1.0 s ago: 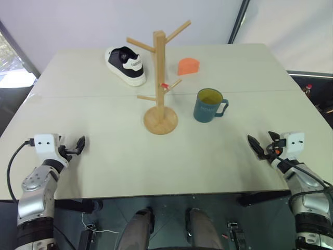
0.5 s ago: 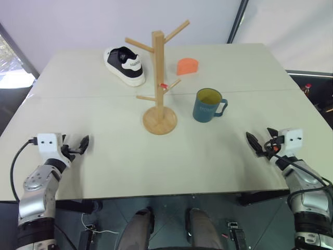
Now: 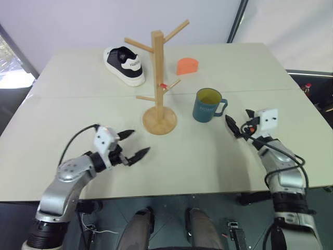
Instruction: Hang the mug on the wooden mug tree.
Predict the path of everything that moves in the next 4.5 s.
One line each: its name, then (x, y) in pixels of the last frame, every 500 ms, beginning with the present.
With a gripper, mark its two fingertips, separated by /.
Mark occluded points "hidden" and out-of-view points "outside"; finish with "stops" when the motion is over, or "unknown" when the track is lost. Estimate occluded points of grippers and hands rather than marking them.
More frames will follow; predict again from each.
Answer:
teal mug with yellow interior: (209, 105) (209, 106) (209, 106) (199, 114) (176, 118) (159, 106) (155, 103) (161, 103) (166, 103) (164, 104)
left gripper: (135, 131)/(150, 147) (147, 130)/(162, 150) (151, 128)/(165, 148) (138, 124)/(153, 143) (115, 117)/(132, 132) (114, 112)/(131, 128) (113, 110)/(131, 126) (111, 106)/(129, 123) (108, 102)/(126, 120) (106, 99)/(124, 116)
right gripper: (226, 115)/(246, 109) (221, 113)/(235, 109) (220, 111)/(226, 109) (211, 111)/(213, 108) (191, 105)/(192, 102) (176, 93)/(178, 90) (174, 90)/(177, 84) (180, 90)/(190, 76) (186, 89)/(203, 67) (200, 84)/(221, 63)

